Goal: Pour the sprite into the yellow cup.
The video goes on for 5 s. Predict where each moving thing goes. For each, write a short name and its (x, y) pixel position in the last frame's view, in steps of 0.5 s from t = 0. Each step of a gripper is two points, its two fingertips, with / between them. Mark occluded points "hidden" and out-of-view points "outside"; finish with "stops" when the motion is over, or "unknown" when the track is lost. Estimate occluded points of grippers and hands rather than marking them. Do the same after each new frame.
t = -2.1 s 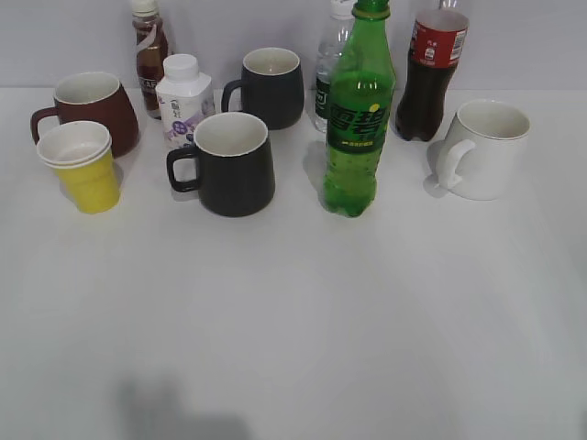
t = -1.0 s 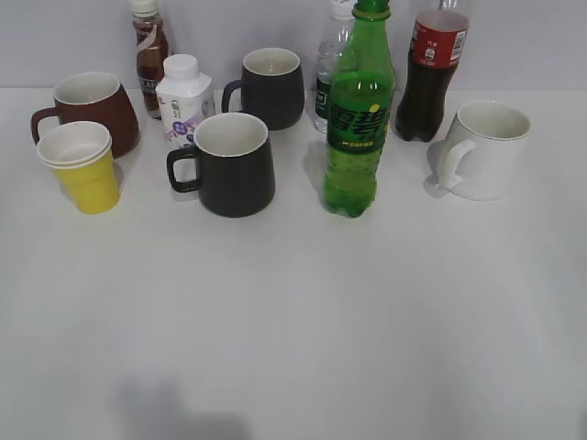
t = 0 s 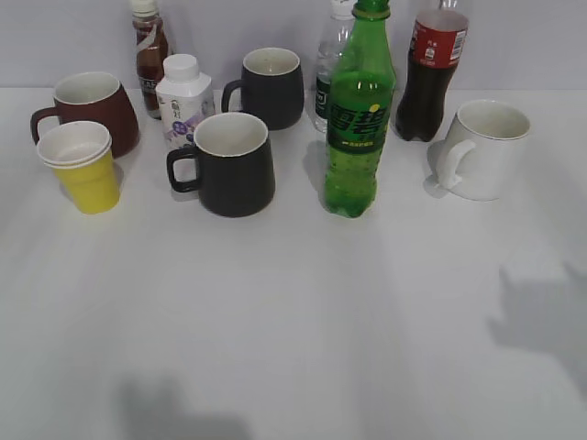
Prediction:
yellow paper cup: (82, 167) (82, 167) (82, 167) (82, 167) (82, 165) (89, 161) (103, 183) (116, 206) (152, 220) (195, 227) (228, 197)
green Sprite bottle: (359, 113) (359, 113) (359, 113) (359, 113) (359, 113) (359, 113) (359, 113) (360, 113) (362, 109) (363, 100) (357, 71)
robot's left gripper: outside outside (16, 180)/(62, 188) (56, 185)/(103, 193) (85, 168)/(127, 178) (98, 160)/(128, 167) (105, 156)/(133, 166) (126, 200)/(151, 216) (159, 226)/(178, 248) (217, 221)/(235, 247) (254, 193)/(273, 216)
robot's right gripper: outside (571, 138)/outside (527, 152)/(555, 147) (529, 144)/(556, 138) (527, 146)/(554, 141) (437, 162)/(478, 144) (382, 156)/(430, 137) (345, 176)/(389, 156) (320, 153)/(362, 135) (328, 137)/(356, 124) (333, 112)/(360, 87)

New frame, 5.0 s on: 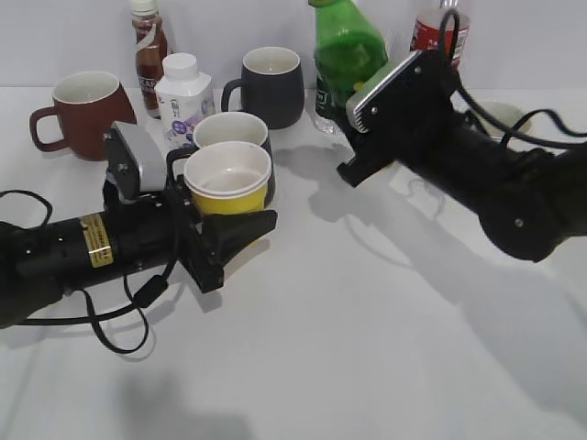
yellow paper cup: (230, 194) (240, 201) (246, 207) (233, 208) (235, 213) (238, 219) (239, 223) stops
green Sprite bottle: (357, 69) (348, 86) (341, 101) (339, 107) (338, 115) (337, 119) stops
robot's left gripper: (254, 193)/(273, 216) (264, 200)/(281, 225) (271, 209)/(286, 236) (257, 210)/(272, 236) (260, 214)/(275, 240) (265, 220)/(278, 249) (267, 225)/(279, 255) stops
robot's right gripper: (334, 108)/(361, 82) (339, 108)/(358, 73) (343, 110)/(355, 73) (344, 110)/(353, 73) (346, 109)/(350, 73) stops

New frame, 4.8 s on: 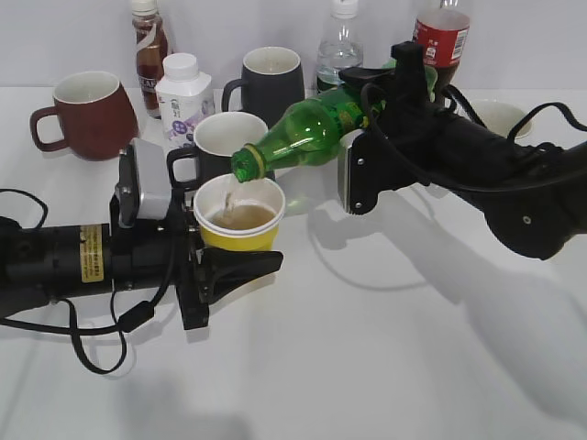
yellow paper cup: (240, 226) (239, 221) (211, 184) (111, 138) (67, 126) (92, 146) (101, 160) (104, 168) (105, 171) stops
green Sprite bottle: (336, 122) (337, 120) (344, 91) (370, 77) (388, 76) (388, 77) (386, 78) (378, 79) (368, 91) (365, 98) (364, 99)
robot's left gripper: (268, 228)/(279, 258) (266, 223)/(278, 252) (245, 185)/(261, 212) (141, 140)/(163, 159) (87, 131)/(115, 142) (111, 147)/(136, 158) (120, 164)/(149, 177) (117, 176)/(153, 192) (107, 193)/(145, 208) (90, 213)/(130, 227) (70, 215)/(111, 225)
robot's right gripper: (346, 109)/(347, 74) (346, 117)/(350, 81) (339, 118)/(358, 83) (333, 109)/(363, 92) (347, 104)/(378, 94) (347, 106)/(378, 95) (347, 106)/(378, 95) (340, 113)/(370, 98) (331, 124)/(360, 112) (320, 131)/(364, 115) (340, 166)/(386, 150)

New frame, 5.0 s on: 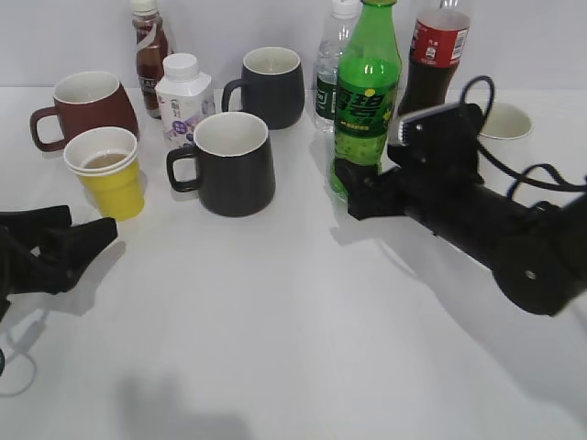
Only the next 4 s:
robot's left gripper: (70, 215)/(111, 225) (20, 241)/(66, 235) outside/(40, 222) outside outside outside stops
robot's right gripper: (340, 166)/(386, 150) (381, 211)/(426, 197) (501, 270)/(556, 254) outside outside stops

